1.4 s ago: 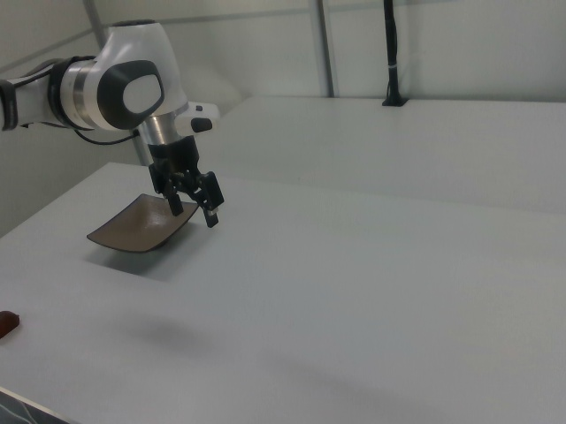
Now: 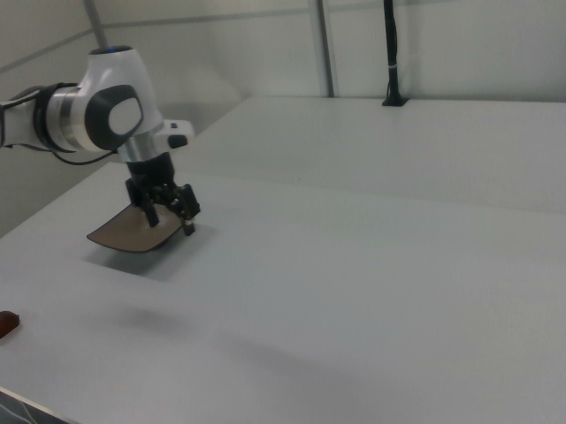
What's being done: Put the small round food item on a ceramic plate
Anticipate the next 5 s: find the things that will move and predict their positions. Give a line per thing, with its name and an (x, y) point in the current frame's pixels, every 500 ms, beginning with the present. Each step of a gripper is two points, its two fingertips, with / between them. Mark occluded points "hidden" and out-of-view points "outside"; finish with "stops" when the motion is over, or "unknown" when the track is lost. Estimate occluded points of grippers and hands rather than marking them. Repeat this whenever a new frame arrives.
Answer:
small reddish-brown food item: (5, 324) (5, 324) (5, 324) (5, 324) (5, 324) (5, 324) (4, 324) (5, 322) (32, 289) (59, 255) (93, 235)
gripper: (192, 233)/(160, 225) (107, 248)/(78, 241) (48, 251)/(19, 241) (11, 270)/outside outside (2, 319)/outside (13, 324)/outside (8, 324)/outside (19, 300)/(15, 298) (59, 250)/(55, 248) (107, 230)/(102, 227)

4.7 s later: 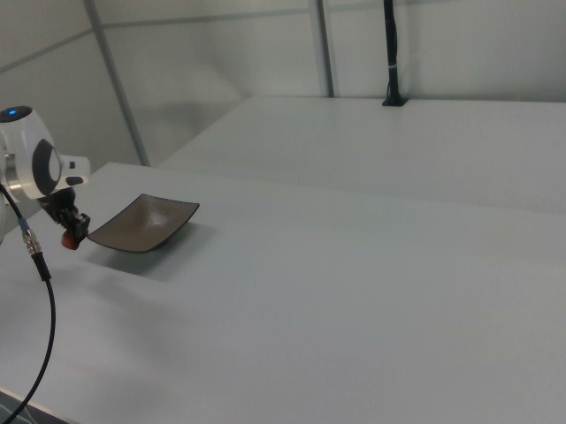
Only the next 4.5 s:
small reddish-brown food item: (72, 239) (114, 232) (148, 225) stops
gripper: (83, 238)/(78, 235) (132, 222)/(123, 217) (161, 225)/(139, 210) (170, 218)/(148, 205) (153, 227)/(124, 223) (173, 228)/(144, 222) (198, 211)/(167, 199) (227, 209)/(196, 195) (236, 211)/(204, 200) (234, 213)/(202, 203)

